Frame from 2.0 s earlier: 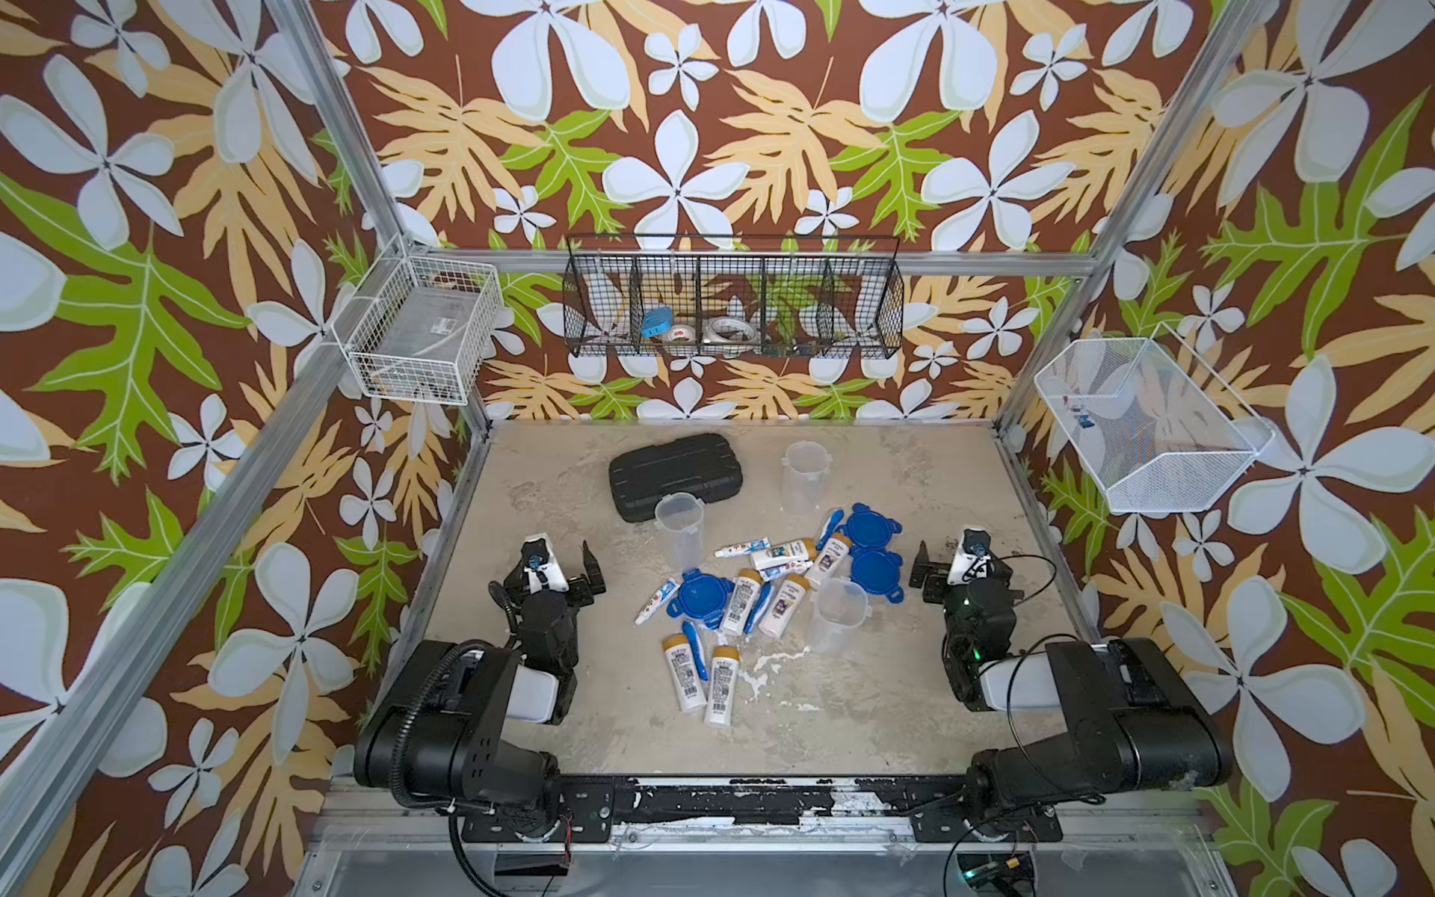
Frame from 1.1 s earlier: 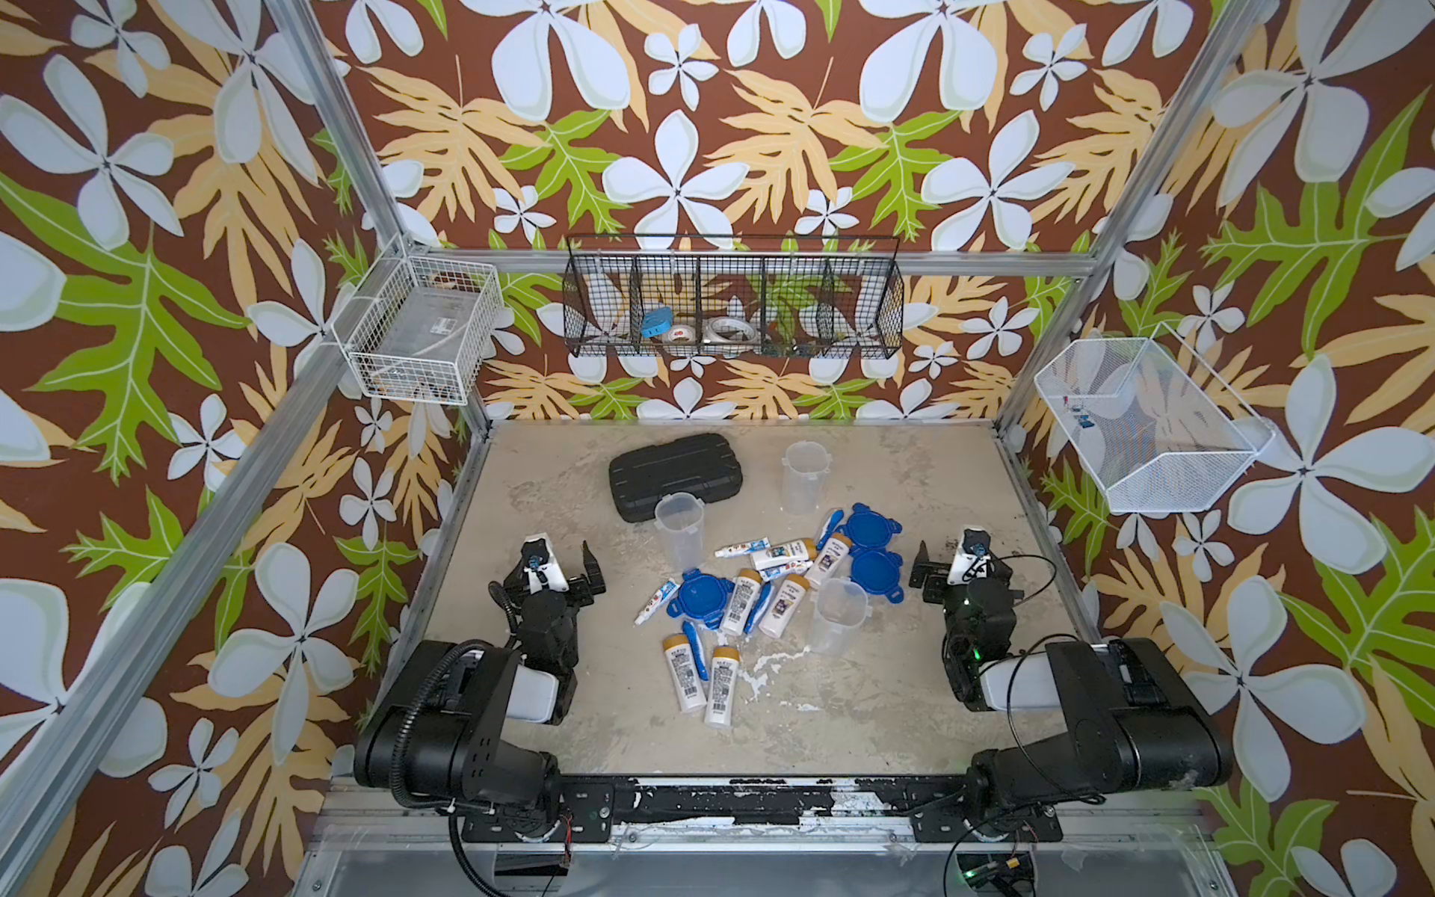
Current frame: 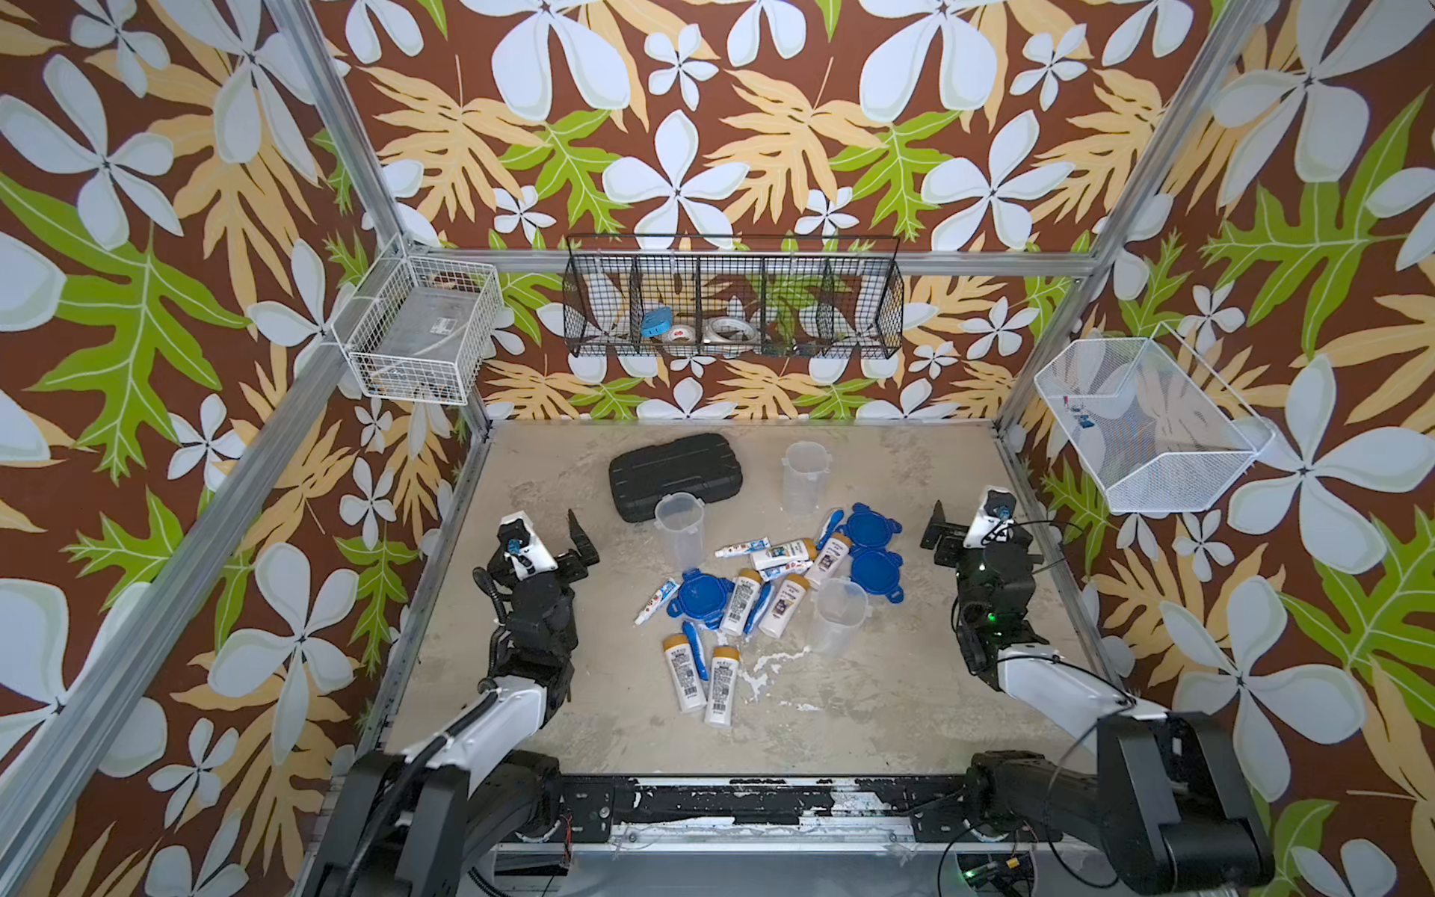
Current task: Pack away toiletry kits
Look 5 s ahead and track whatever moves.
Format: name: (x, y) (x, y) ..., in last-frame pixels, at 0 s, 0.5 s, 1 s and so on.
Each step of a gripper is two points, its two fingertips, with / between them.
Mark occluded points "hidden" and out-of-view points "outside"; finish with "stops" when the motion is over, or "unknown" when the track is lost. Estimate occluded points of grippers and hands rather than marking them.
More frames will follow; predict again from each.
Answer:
white bottle with orange cap: (722, 684) (722, 684) (722, 684) hidden hidden hidden hidden (748, 655) (773, 645) (781, 639) (782, 623)
robot's left gripper: (507, 534)/(565, 513) (576, 572)/(625, 551) (695, 683)/(753, 685) (704, 701)/(751, 706) (702, 701)/(745, 709) (701, 703)/(730, 709) (704, 706)/(723, 710) (734, 660)/(752, 667) (765, 648)/(782, 658) stops
robot's right gripper: (941, 503)/(1003, 514) (930, 513)/(989, 530) (912, 569)/(966, 578) (921, 588)/(978, 596) (923, 593)/(979, 604) (922, 591)/(977, 600) (908, 598)/(959, 601) (869, 615)/(895, 610) (798, 620)/(821, 613) (770, 613)/(787, 610) (773, 607)/(781, 606)

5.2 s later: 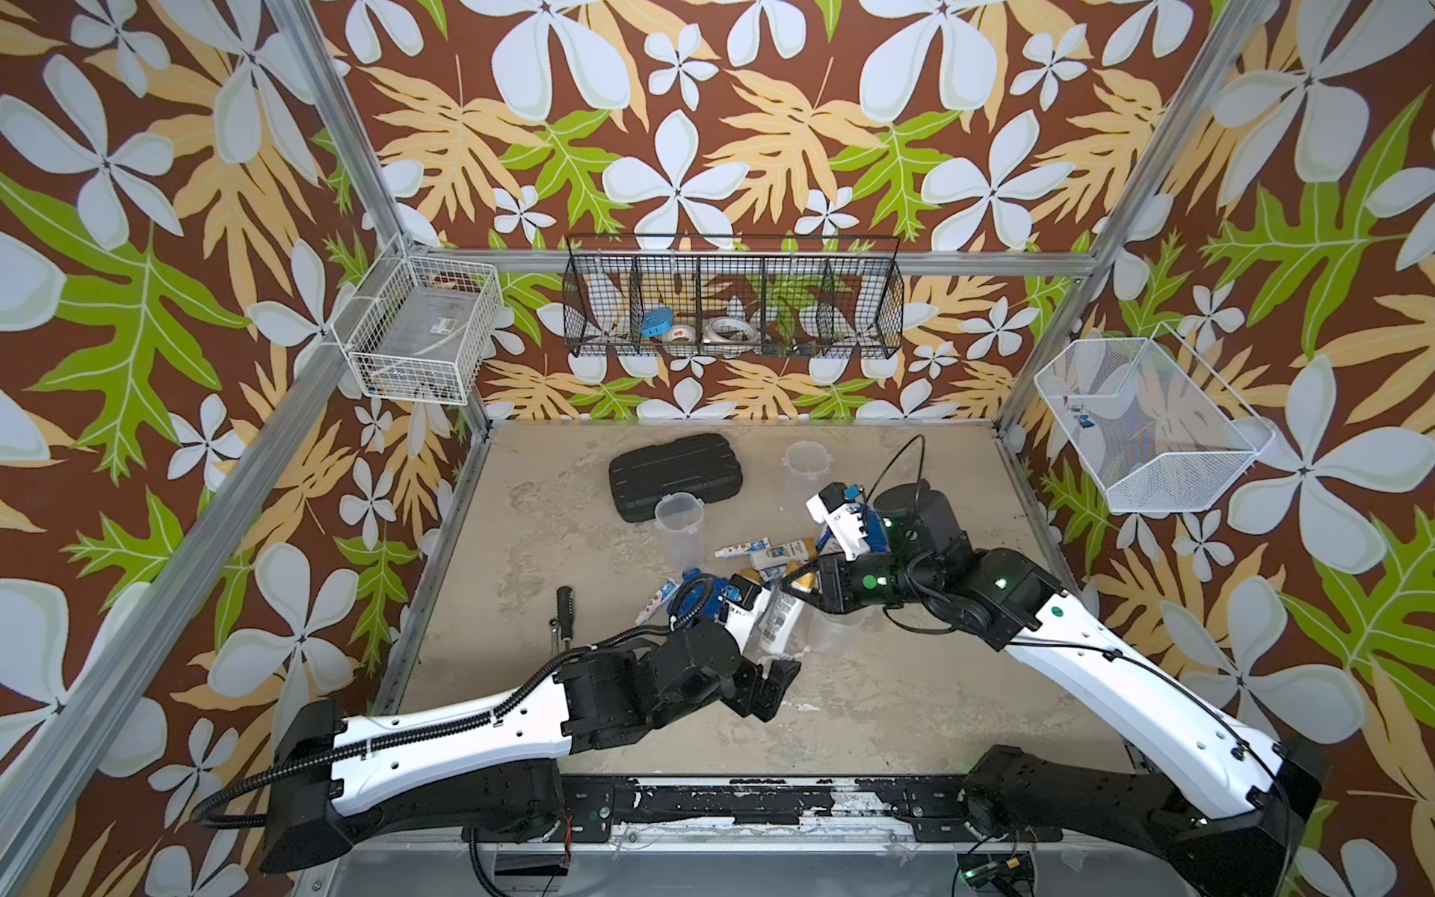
white bottle with orange cap: (783, 614) (850, 585) (859, 579) (851, 604) (848, 616) (843, 628) stops
white bottle with orange cap: hidden hidden (684, 673) hidden hidden hidden hidden (740, 609) (760, 615) (803, 604) (848, 589)
robot's left gripper: (743, 632)/(796, 664) (686, 658)/(742, 667) (656, 671)/(712, 665) (649, 685)/(698, 681) (651, 688)/(690, 687) (665, 682)/(677, 682) (686, 647)/(699, 649) (739, 632)/(752, 639) (752, 634)/(764, 642) (714, 631)/(768, 654) (693, 663)/(746, 672)
robot's right gripper: (782, 584)/(791, 582) (843, 562)/(856, 558) (846, 556)/(859, 552) (837, 580)/(850, 575) (838, 588)/(859, 580) (840, 575)/(874, 564) (818, 616)/(855, 601) (745, 618)/(779, 609) (745, 611)/(752, 610) (801, 585)/(813, 582) (843, 559)/(857, 556)

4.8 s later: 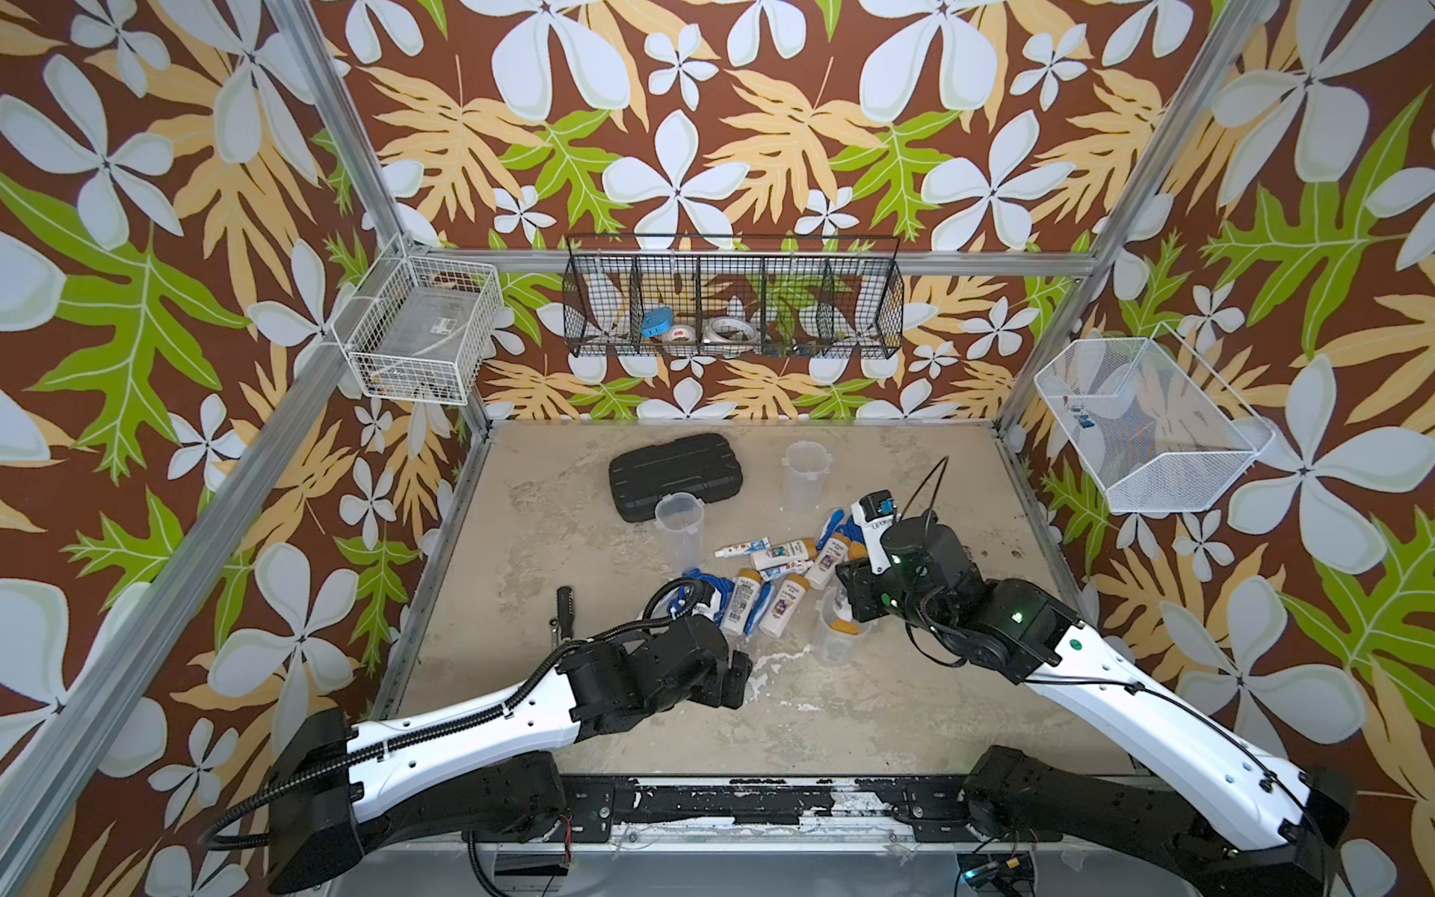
white bottle with orange cap: (848, 585) (848, 594) (849, 603) (849, 611) (843, 619) (841, 619) hidden hidden (841, 621) stops
blue toothbrush: hidden hidden hidden hidden hidden hidden (751, 619) (770, 624) (796, 616) (833, 602) (847, 601)
robot's left gripper: (694, 653)/(749, 666) (688, 664)/(741, 668) (668, 663)/(716, 656) (679, 666)/(714, 666) (682, 664)/(697, 665) (691, 668)/(700, 669) (740, 639)/(750, 644) (767, 645)/(777, 652) (759, 635)/(788, 656) (715, 635)/(762, 651) (684, 629)/(730, 630)
robot's right gripper: (837, 569)/(850, 565) (842, 565)/(856, 561) (844, 586)/(856, 581) (842, 588)/(863, 581) (844, 578)/(881, 567) (832, 612)/(866, 602) (775, 627)/(807, 619) (763, 624)/(778, 623) (771, 611)/(776, 610) (837, 577)/(846, 575) (845, 581)/(854, 579)

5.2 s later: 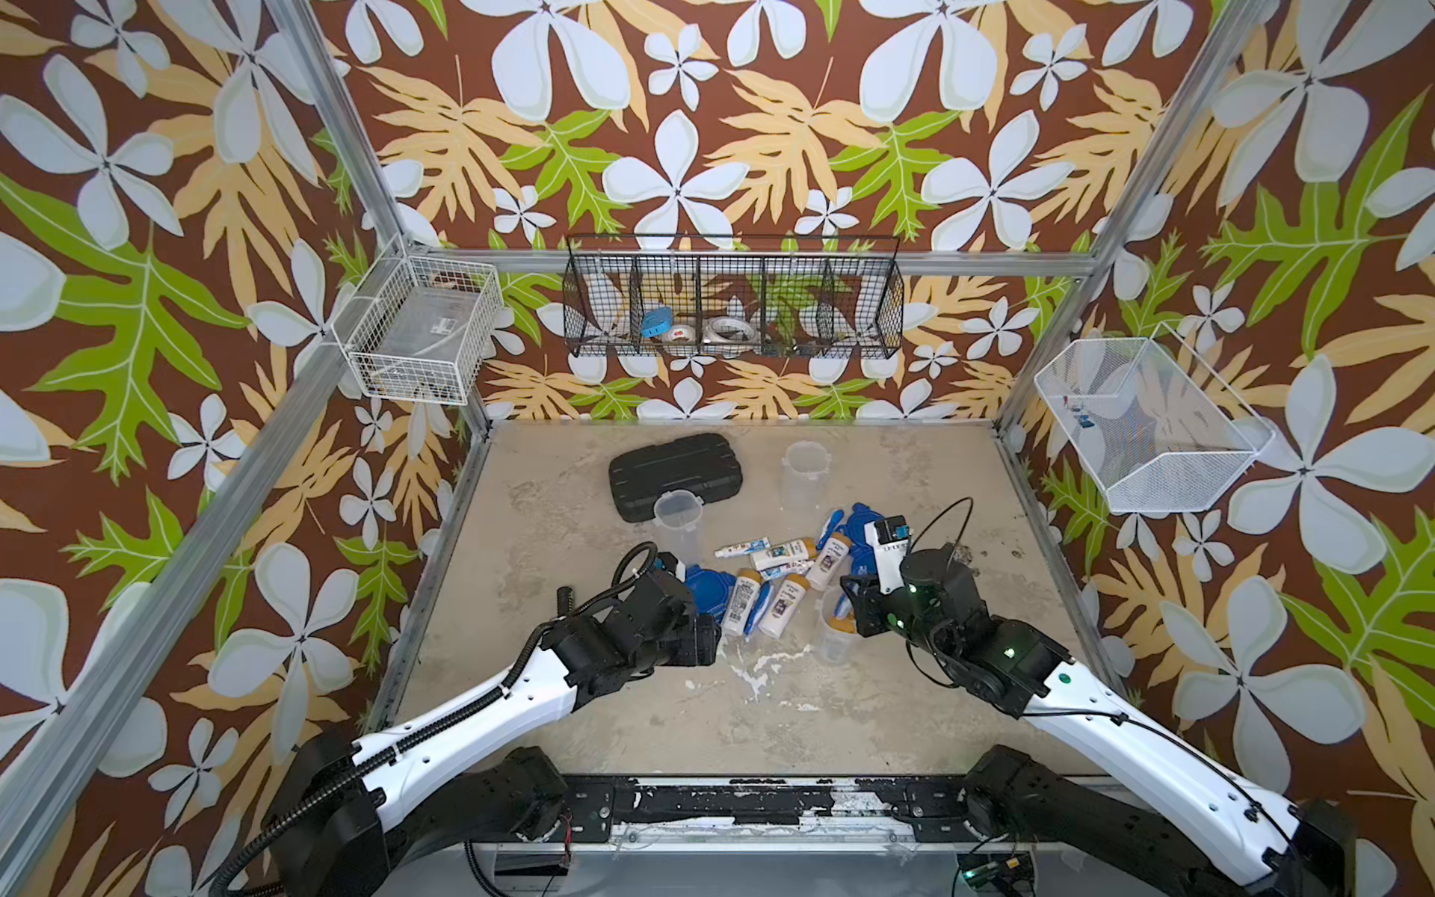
small toothpaste tube: hidden hidden hidden hidden hidden hidden hidden hidden (725, 583) (765, 591) (799, 591)
robot's left gripper: (672, 631)/(717, 631) (647, 634)/(693, 634) (630, 608)/(670, 608) (635, 601)/(670, 602) (646, 604)/(671, 605) (647, 601)/(664, 601) (646, 607)/(658, 607) (658, 608)/(662, 608) (738, 602)/(742, 604) (774, 614)/(778, 616) (762, 602)/(795, 622)
robot's right gripper: (842, 580)/(851, 578) (838, 576)/(846, 573) (836, 580)/(851, 576) (837, 571)/(859, 565) (849, 558)/(872, 552) (860, 554)/(888, 547) (870, 551)/(901, 544) (863, 568)/(893, 561) (783, 578)/(805, 578) (761, 596)/(776, 597) (780, 584)/(781, 584)

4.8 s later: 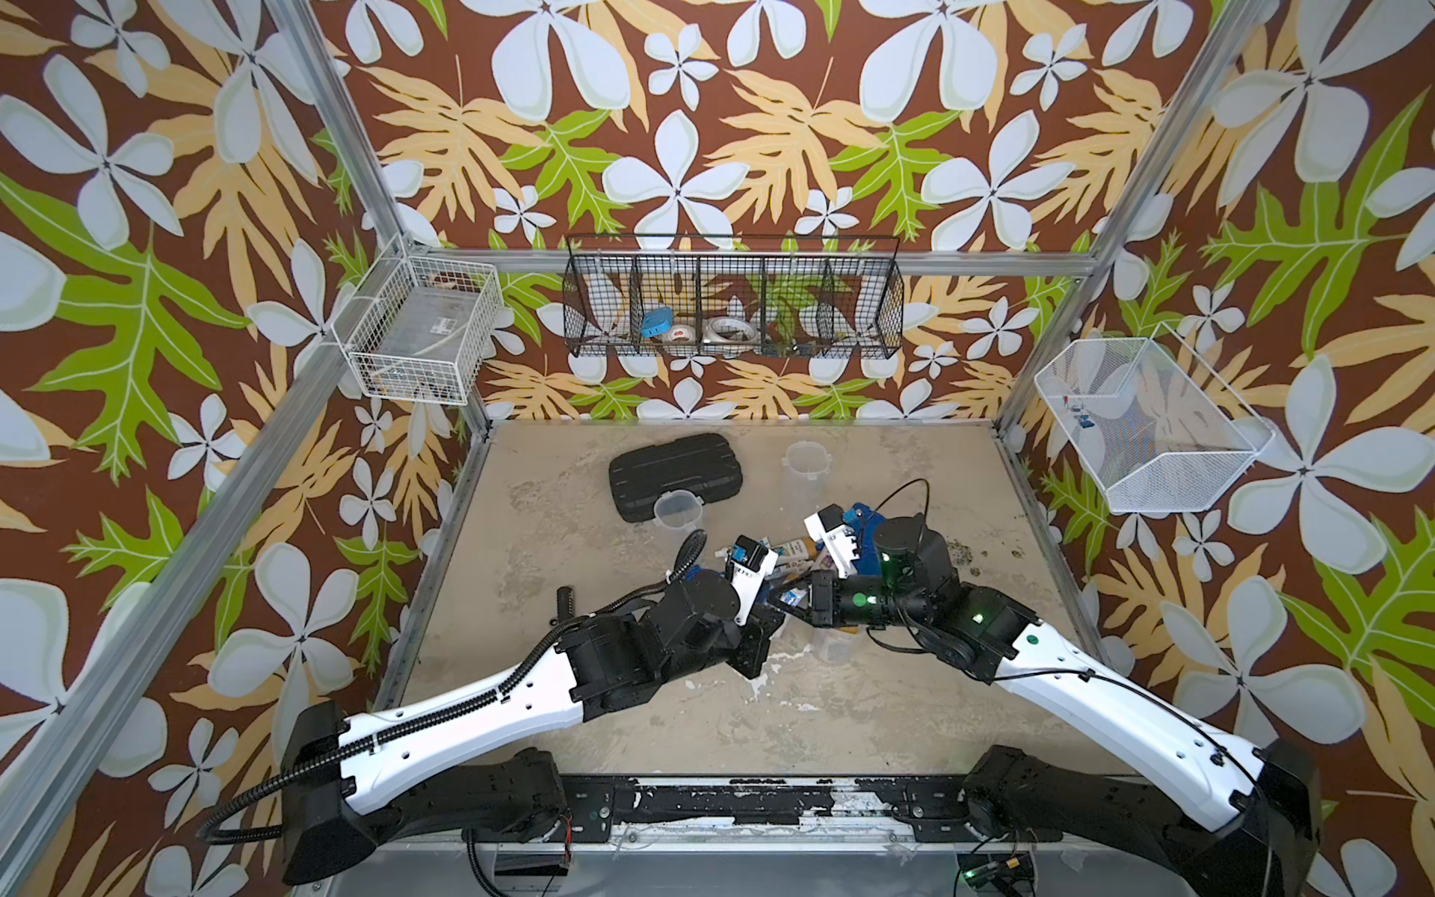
small toothpaste tube: (789, 597) (818, 588) (855, 601) (857, 610) stops
clear plastic container: (679, 529) (679, 529) (679, 529) (679, 529) (679, 529) (671, 528) (638, 531) (612, 533) stops
robot's left gripper: (777, 613)/(781, 615) (743, 610)/(785, 632) (729, 619)/(772, 637) (727, 618)/(770, 636) (694, 607)/(738, 611) (679, 595)/(734, 590) (670, 592)/(723, 588) (672, 585)/(724, 587) (678, 580)/(729, 585) (688, 576)/(729, 580) (674, 564)/(717, 571)
robot's right gripper: (768, 598)/(772, 598) (823, 557)/(825, 557) (858, 573)/(860, 573) (864, 592)/(866, 592) (855, 601)/(870, 597) (843, 590)/(885, 580) (845, 590)/(891, 578) (841, 589)/(887, 576) (844, 589)/(890, 576) (844, 588)/(891, 575) (868, 580)/(915, 580)

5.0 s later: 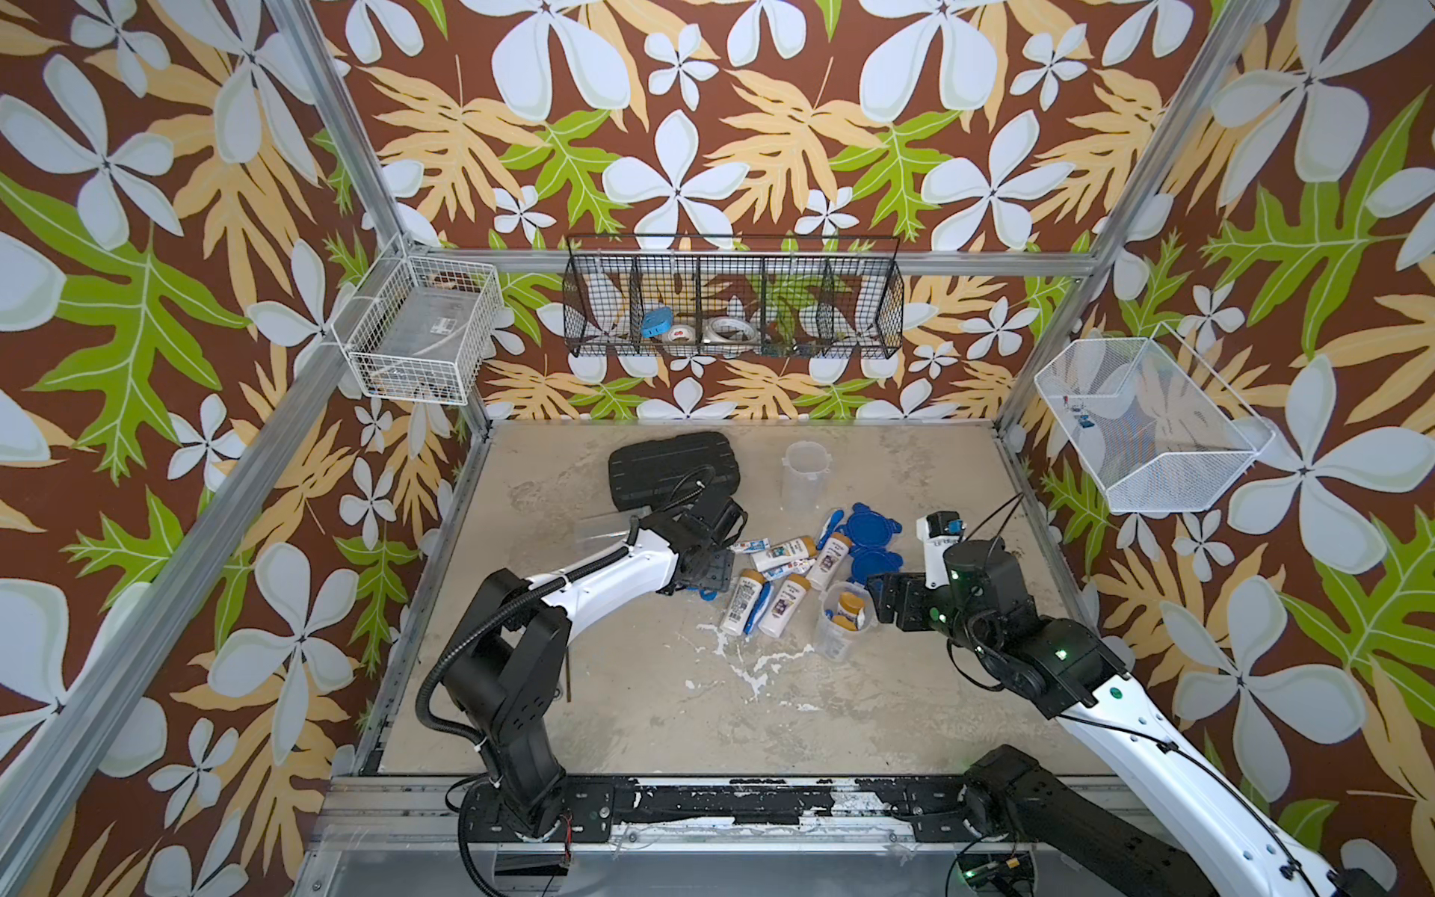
blue clip lid: (709, 576) (729, 576) (796, 587) (839, 596) (868, 605) (863, 603) (856, 604) stops
robot's left gripper: (674, 564)/(717, 571) (695, 558)/(743, 571) (798, 581)/(843, 619) (840, 581)/(875, 628) (843, 581)/(871, 630) (835, 575)/(869, 631) (838, 567)/(875, 622) (806, 536)/(853, 570) (816, 567)/(849, 589) (815, 580)/(842, 598) (819, 588)/(842, 604)
robot's right gripper: (868, 580)/(915, 580) (885, 578)/(930, 587) (928, 565)/(968, 586) (928, 582)/(969, 603) (933, 587)/(975, 608) (934, 591)/(975, 612) (935, 594)/(977, 614) (924, 598)/(963, 615) (879, 601)/(899, 608) (870, 607)/(886, 613) (865, 608)/(877, 614)

